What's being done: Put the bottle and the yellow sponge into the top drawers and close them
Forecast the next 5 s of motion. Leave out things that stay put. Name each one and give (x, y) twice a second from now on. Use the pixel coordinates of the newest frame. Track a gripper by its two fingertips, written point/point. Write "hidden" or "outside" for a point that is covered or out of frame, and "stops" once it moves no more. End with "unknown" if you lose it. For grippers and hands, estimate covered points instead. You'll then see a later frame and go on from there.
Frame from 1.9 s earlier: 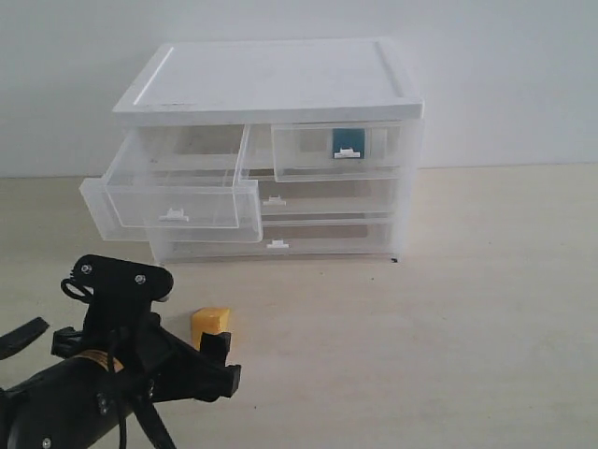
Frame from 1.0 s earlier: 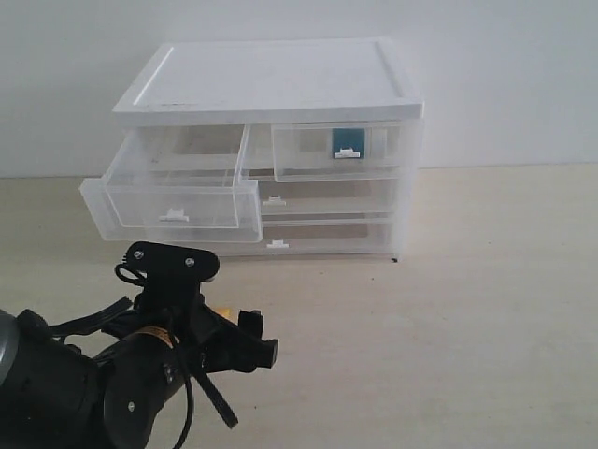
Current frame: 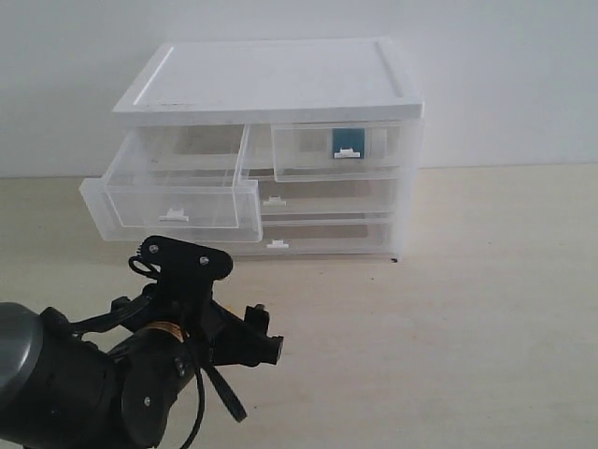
yellow wedge sponge: (211, 329) (211, 329) hidden hidden hidden (205, 366) (215, 372) (241, 243) (215, 143) (169, 144) (178, 162)
robot's left gripper: (190, 296)/(256, 313) (186, 293)/(251, 318) (180, 307)/(239, 325) (199, 310)/(249, 325) (197, 318)/(228, 328) (188, 330)/(219, 344) (191, 383)/(221, 405) (229, 220)/(263, 242) (198, 112)/(223, 141) (165, 123)/(174, 154) (178, 145)/(185, 172)

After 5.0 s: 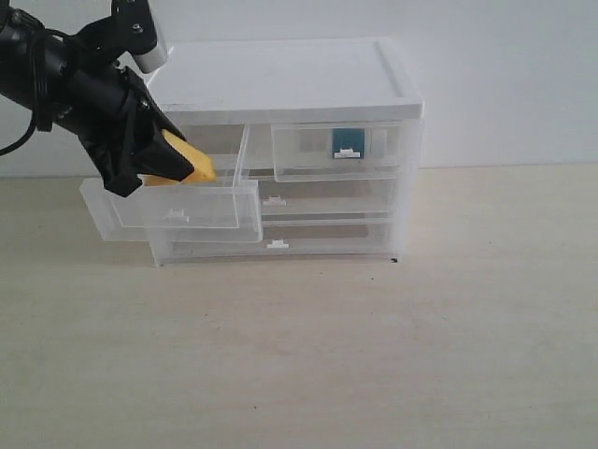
yellow wedge sponge: (178, 162) (182, 151) (193, 173) (200, 186) (200, 186) (200, 186) (200, 186) (200, 186) (201, 181) (205, 166) (211, 151)
small clear plastic drawer: (178, 184) (178, 184) (178, 184) (178, 184) (178, 184) (178, 184) (178, 184) (178, 184) (180, 181) (188, 172) (198, 160)
robot's left gripper: (178, 145)/(185, 172) (180, 136)/(189, 161) (178, 120)/(195, 152) (171, 95)/(188, 120) (117, 103)/(120, 106) (112, 173)/(116, 175) (126, 249)/(130, 250) (162, 226)/(166, 228) (152, 193)/(156, 195) (170, 177)/(174, 178) (168, 151)/(172, 152)

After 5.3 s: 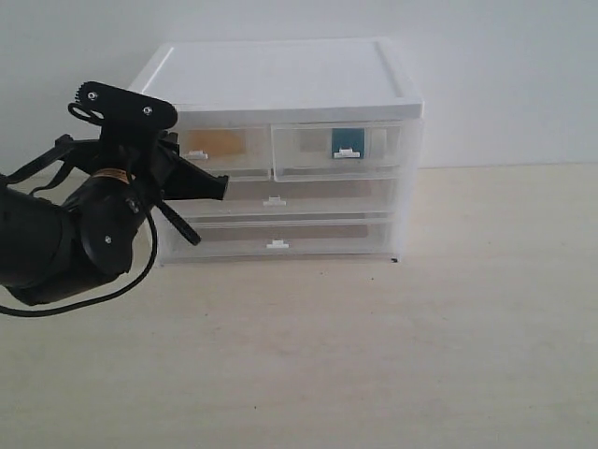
robot's left gripper: (165, 136)/(169, 137) (172, 139)/(175, 141) (139, 131)/(143, 132) (117, 183)/(122, 185) (97, 195)/(101, 197) (43, 148)/(48, 151) outside outside outside outside outside

